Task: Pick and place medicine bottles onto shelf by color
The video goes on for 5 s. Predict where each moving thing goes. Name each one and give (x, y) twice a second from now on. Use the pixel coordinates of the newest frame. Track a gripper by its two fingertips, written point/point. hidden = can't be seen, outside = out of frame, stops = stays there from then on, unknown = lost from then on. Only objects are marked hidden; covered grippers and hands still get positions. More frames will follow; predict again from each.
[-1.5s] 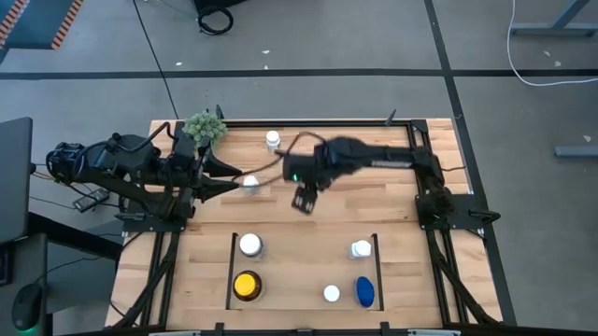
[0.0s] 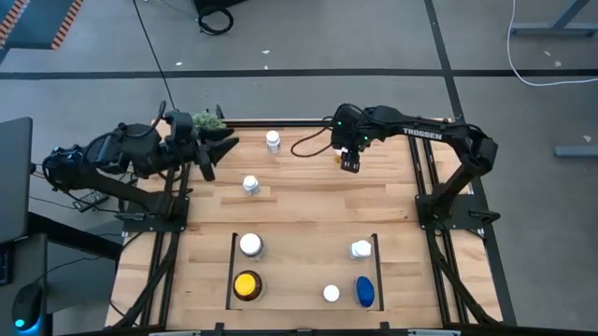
robot's right gripper: (343, 159)/(345, 148) (346, 161)/(350, 145) (336, 153)/(343, 137) (337, 154)/(349, 141) (340, 157)/(357, 151) (336, 148)/(352, 146) (334, 158)/(351, 156) (332, 156)/(348, 154) (331, 154)/(347, 152) (334, 153)/(345, 151) (331, 158)/(342, 156)

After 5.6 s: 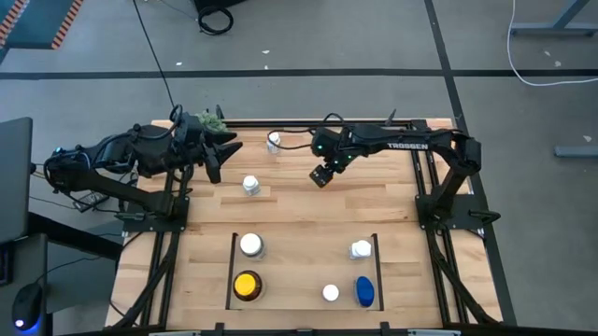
robot's left gripper: (237, 135)/(243, 143) (237, 135)/(243, 144) (239, 140)/(244, 149) (240, 142)/(244, 151) (240, 142)/(244, 151) (239, 144)/(244, 153) (239, 144)/(244, 154) (239, 144)/(244, 154) (239, 144)/(244, 154) (234, 150)/(239, 158) (220, 153)/(228, 160)
robot's right gripper: (320, 178)/(329, 170) (324, 214)/(330, 202) (329, 238)/(337, 226) (330, 254)/(335, 240) (327, 252)/(332, 237) (328, 254)/(332, 237) (328, 255)/(332, 236) (329, 256)/(332, 237) (333, 261)/(336, 242) (328, 251)/(333, 232) (308, 204)/(317, 187)

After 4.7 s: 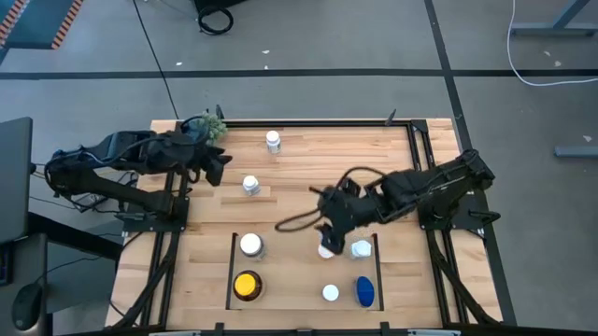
robot's left gripper: (225, 152)/(232, 158) (225, 155)/(234, 163) (242, 166)/(252, 179) (246, 170)/(258, 187) (241, 181)/(251, 198) (244, 179)/(255, 196) (246, 180)/(256, 196) (248, 183)/(254, 193) (248, 183)/(257, 195) stops
robot's right gripper: (316, 227)/(323, 209) (306, 199)/(315, 182) (307, 199)/(315, 181) stops

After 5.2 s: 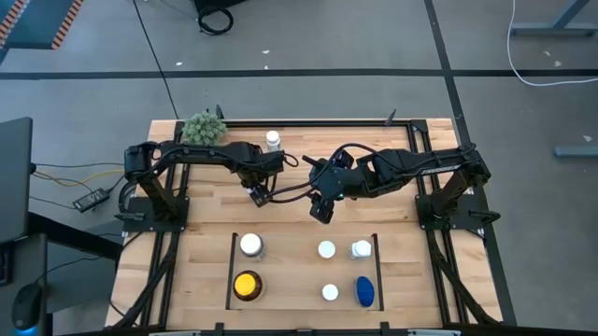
square white medicine bottle: (254, 186) (262, 181) (273, 183) (279, 206) (286, 223) (294, 243) (293, 256) (292, 264) (294, 272) hidden hidden
robot's left gripper: (252, 183)/(259, 194) (257, 179)/(263, 188) (272, 172)/(277, 182) (274, 198)/(277, 211) (280, 216)/(281, 230) (287, 229)/(288, 244) (283, 248)/(283, 263) (289, 260)/(288, 275) (291, 267)/(281, 279) (293, 273)/(282, 284) (294, 272)/(282, 284)
robot's right gripper: (307, 195)/(316, 177) (307, 195)/(316, 177) (314, 195)/(323, 177) (339, 191)/(353, 178) (338, 183)/(354, 173) (341, 180)/(354, 166) (340, 158)/(354, 146) (332, 152)/(346, 141) (331, 156)/(345, 145) stops

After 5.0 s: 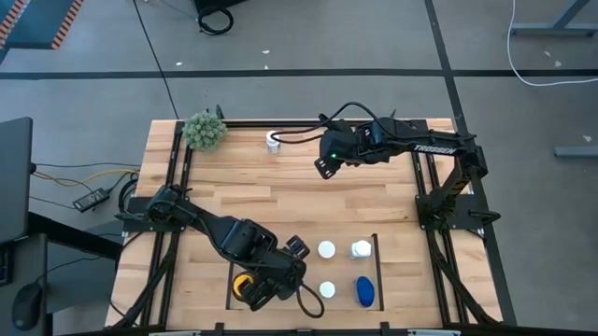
square white medicine bottle: hidden hidden hidden (286, 274) (286, 274) (286, 274) (286, 276) (287, 283) stops
robot's left gripper: (293, 273)/(282, 284) (295, 272)/(283, 285) (298, 271)/(284, 286) (304, 253)/(294, 269) (292, 239)/(293, 252) (284, 243)/(285, 253) (283, 252)/(284, 259) (285, 263)/(285, 269) (288, 270)/(288, 276) (292, 272)/(292, 278) (293, 247)/(293, 256)

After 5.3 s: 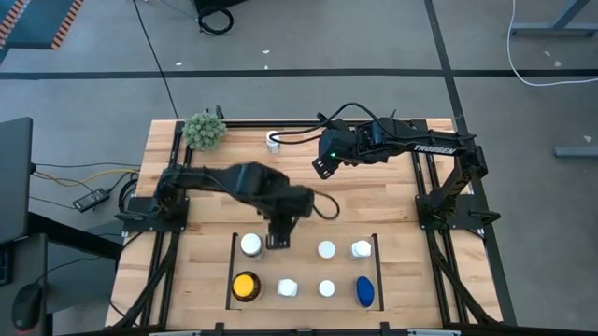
robot's left gripper: (287, 217)/(287, 227) (283, 161)/(284, 173) (252, 126)/(254, 136) (241, 134)/(244, 143) (237, 124)/(242, 132) (235, 123)/(240, 129) (236, 126)/(241, 131) (238, 135)/(243, 141) (240, 139)/(245, 145) stops
robot's right gripper: (324, 156)/(339, 146) (308, 166)/(321, 154) (286, 156)/(300, 146) (273, 140)/(286, 130) (266, 149)/(278, 140) (267, 145)/(279, 137) (268, 141)/(282, 132) (268, 139)/(283, 131) (267, 138)/(282, 130) (268, 142)/(279, 135) (267, 142)/(277, 135)

